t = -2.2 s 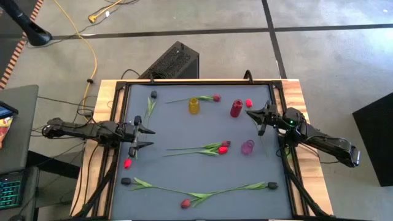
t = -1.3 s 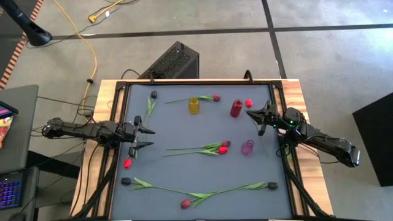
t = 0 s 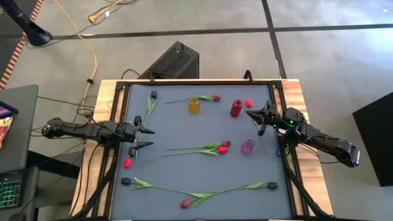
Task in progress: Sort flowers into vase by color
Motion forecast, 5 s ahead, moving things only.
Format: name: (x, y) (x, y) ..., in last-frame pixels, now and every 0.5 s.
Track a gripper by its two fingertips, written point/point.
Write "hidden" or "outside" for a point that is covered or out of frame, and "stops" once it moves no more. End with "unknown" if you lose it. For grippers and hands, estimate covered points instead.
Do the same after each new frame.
dark red tulip: (208, 146) (208, 146) (208, 146) (208, 146) (208, 146) (208, 146) (208, 146) (208, 146) (208, 146) (211, 138) (212, 115)
robot's left gripper: (155, 134)/(154, 143) (154, 130)/(153, 138) (155, 125)/(154, 132) (171, 119)/(173, 128) (204, 126)/(204, 136) (200, 136)/(199, 144) (198, 139)/(197, 147) (193, 143)/(193, 150) (192, 147)/(192, 147) (197, 138)/(197, 138) (197, 120)/(197, 120)
robot's right gripper: (247, 113)/(247, 112) (247, 113)/(247, 112) (248, 112)/(248, 111) (246, 111)/(247, 108) (238, 124)/(238, 121) (228, 126)/(228, 123) (223, 126)/(223, 123) stops

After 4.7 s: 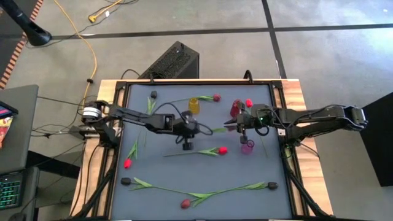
dark red tulip: (213, 131) (211, 104) (193, 74) (190, 67) (196, 65) (200, 67) (203, 69) (205, 74) (203, 80) (196, 85) (204, 83)
robot's left gripper: (198, 132)/(198, 132) (196, 111)/(196, 111) (190, 87)/(190, 87) (191, 82)/(191, 82) (196, 79)/(196, 79) (198, 80)/(198, 80) (201, 82)/(201, 82) (203, 88)/(203, 88) (198, 93)/(198, 93) (191, 98)/(192, 100) (176, 106)/(178, 110)

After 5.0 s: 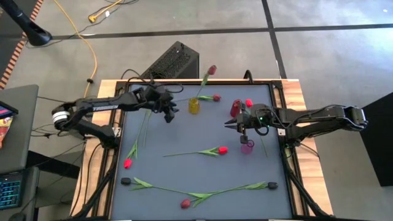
dark red tulip: (200, 99) (200, 99) (200, 99) (200, 99) (200, 99) (200, 99) (199, 98) (195, 88) (187, 64) (177, 46) (187, 63)
robot's left gripper: (176, 106)/(178, 110) (169, 116)/(172, 121) (176, 124)/(177, 129) (177, 103)/(179, 108) (179, 96)/(180, 101) (177, 100)/(179, 104) (177, 101)/(177, 102) (176, 95)/(176, 95) (179, 75)/(179, 75) (177, 71)/(177, 71) (190, 83)/(190, 83)

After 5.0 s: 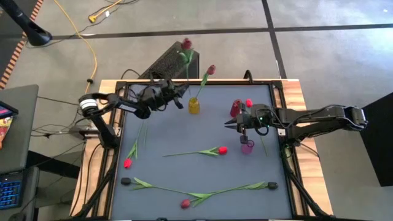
dark red tulip: (187, 63) (194, 66) (200, 69) (203, 74) stops
robot's left gripper: (190, 83)/(190, 83) (195, 88)/(195, 88) (196, 92)/(196, 92) (196, 95)/(196, 95) (196, 96)/(196, 96) (196, 96)/(197, 97) (193, 94)/(194, 96) (196, 84)/(197, 86) (196, 78)/(197, 81) (196, 78)/(200, 84) (200, 79)/(203, 85)

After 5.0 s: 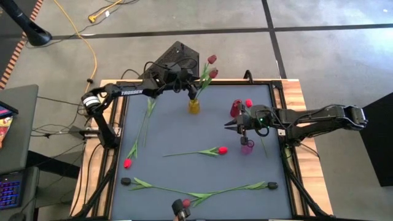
robot's left gripper: (200, 79)/(203, 85) (200, 81)/(202, 85) (201, 82)/(201, 82) (202, 85)/(202, 85) (197, 87)/(197, 87) (195, 89)/(195, 89) (191, 89)/(193, 93) (182, 90)/(184, 95) (188, 119)/(187, 125) (188, 145)/(186, 153) (187, 152)/(184, 159)
robot's right gripper: (225, 128)/(225, 125) (225, 128)/(225, 125) (225, 128)/(225, 125) (225, 129)/(225, 126) (226, 129)/(226, 127) (226, 129)/(226, 126) (226, 129)/(226, 127) (225, 128)/(225, 125) (229, 153)/(229, 150) (231, 185)/(231, 183) (236, 189)/(236, 187)

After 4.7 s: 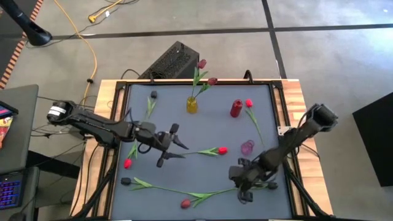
dark red tulip: (204, 196) (204, 196) (204, 196) (204, 196) (204, 196) (204, 197) (204, 197) (203, 187) (201, 169) (195, 154) (190, 140)
robot's left gripper: (188, 150)/(185, 158) (187, 150)/(185, 157) (186, 159)/(183, 165) (183, 168)/(180, 175) (183, 167)/(180, 174) (183, 167)/(180, 174) (183, 167)/(180, 174) (182, 167)/(180, 174) (187, 158)/(185, 166) (196, 150)/(194, 159) (198, 142)/(196, 151)
robot's right gripper: (236, 188)/(236, 185) (236, 189)/(236, 186) (233, 190)/(233, 181) (228, 190)/(227, 182) (221, 197)/(219, 189) (220, 196)/(219, 193) (219, 194)/(219, 194) (221, 185)/(221, 185) (216, 168)/(216, 168) (201, 151)/(201, 151) (198, 145)/(199, 145)

